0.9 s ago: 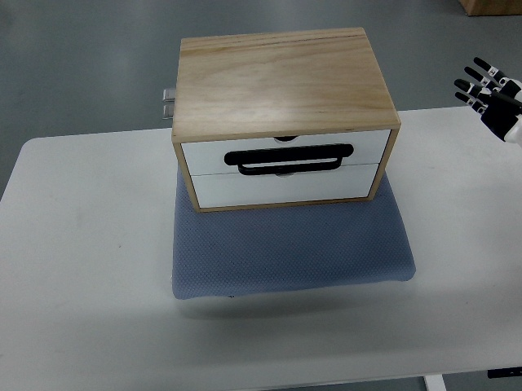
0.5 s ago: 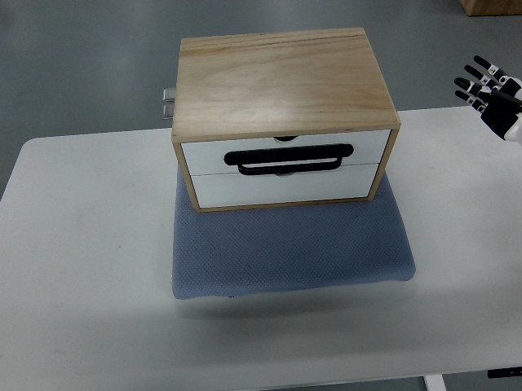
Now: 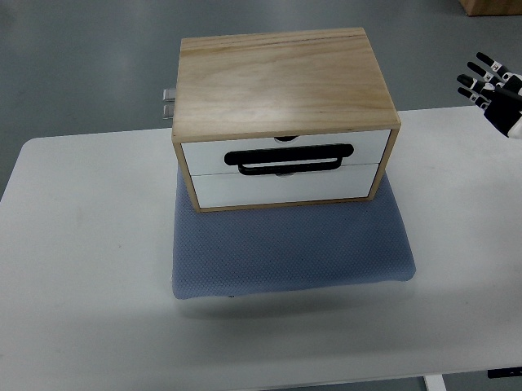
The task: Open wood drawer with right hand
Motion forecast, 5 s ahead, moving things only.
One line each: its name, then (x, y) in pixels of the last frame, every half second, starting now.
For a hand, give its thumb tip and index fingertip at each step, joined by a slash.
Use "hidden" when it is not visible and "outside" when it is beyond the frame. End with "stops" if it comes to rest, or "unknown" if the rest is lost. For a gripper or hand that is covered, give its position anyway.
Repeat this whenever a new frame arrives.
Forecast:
white-fronted wooden drawer with black handle: (286, 152) (286, 152) (286, 152) (286, 152) (286, 152) (286, 152) (286, 152) (286, 152) (286, 153) (288, 161) (291, 171)
black and white right robot hand: (458, 78)/(478, 55) (459, 78)/(479, 55) (477, 50)/(497, 16) (463, 26)/(450, 8) (401, 88)/(351, 8) (338, 151)/(281, 87) (299, 200)/(244, 145) (294, 206)/(244, 154) (298, 209)/(250, 158) (309, 221)/(258, 170) (329, 240)/(268, 191)

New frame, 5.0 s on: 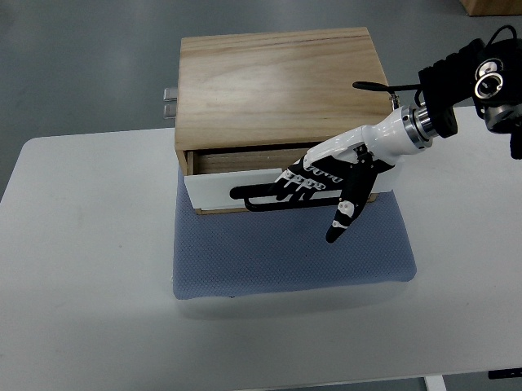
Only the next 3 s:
black and white right robot hand: (329, 240)/(268, 191) (343, 256)/(275, 205) (351, 193)/(279, 133) (386, 53)/(353, 23) outside outside (436, 70)/(464, 51)

